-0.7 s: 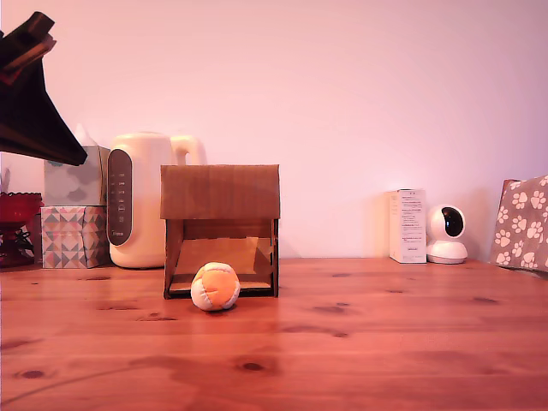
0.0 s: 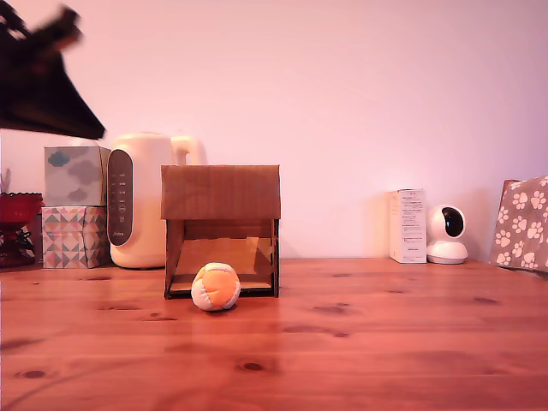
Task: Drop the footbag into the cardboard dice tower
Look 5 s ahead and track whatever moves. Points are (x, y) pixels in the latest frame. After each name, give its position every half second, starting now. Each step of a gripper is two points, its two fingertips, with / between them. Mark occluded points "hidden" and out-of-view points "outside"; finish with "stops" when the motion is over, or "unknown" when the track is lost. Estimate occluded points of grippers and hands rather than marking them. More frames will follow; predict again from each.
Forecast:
orange and white footbag: (215, 287) (215, 287) (215, 287) (215, 287) (215, 287) (216, 287) (216, 284) (207, 247) (203, 144) (209, 87) (216, 112)
black robot gripper: (104, 134)/(99, 138) (145, 190)/(137, 194) (177, 221)/(153, 225) (205, 233)/(155, 239) (232, 265)/(179, 267) (247, 275)/(198, 273) (236, 287)/(193, 286) (221, 246)/(182, 243) (218, 139)/(178, 141) (223, 85)/(188, 89) (229, 111)/(198, 112)

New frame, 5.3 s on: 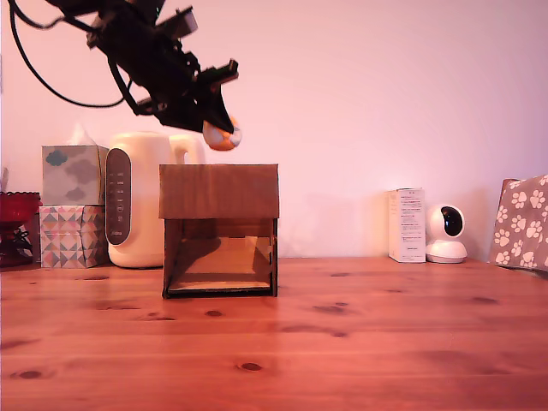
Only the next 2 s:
orange and white footbag: (222, 133) (225, 243) (222, 284) stops
black robot gripper: (234, 132)/(205, 132) (246, 124)/(211, 131) (224, 119)/(212, 122) (223, 99)/(218, 103) (186, 92)/(181, 97)

